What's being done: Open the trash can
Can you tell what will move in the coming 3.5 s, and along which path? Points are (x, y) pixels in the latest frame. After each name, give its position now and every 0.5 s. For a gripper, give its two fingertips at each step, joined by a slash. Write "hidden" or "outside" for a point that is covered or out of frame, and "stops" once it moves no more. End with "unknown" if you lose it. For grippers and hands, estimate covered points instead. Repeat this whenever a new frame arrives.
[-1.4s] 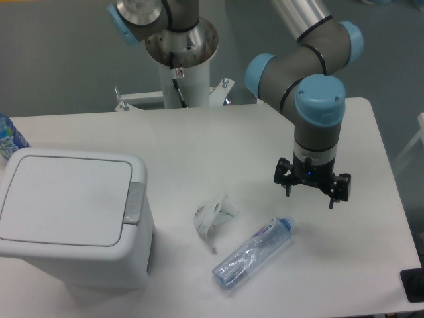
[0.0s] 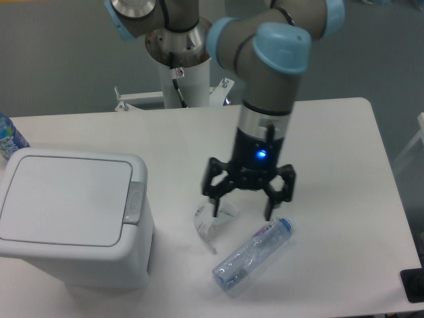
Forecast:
white trash can lid: (66, 200) (66, 200) (66, 200) (66, 200) (47, 192) (9, 176) stops
gripper: (264, 216)/(216, 212) (204, 217)/(153, 211) (189, 209)/(139, 203) (191, 213)/(142, 207) (192, 214)/(143, 208) (195, 214)/(145, 210) (266, 216)/(216, 212) (331, 217)/(286, 213)

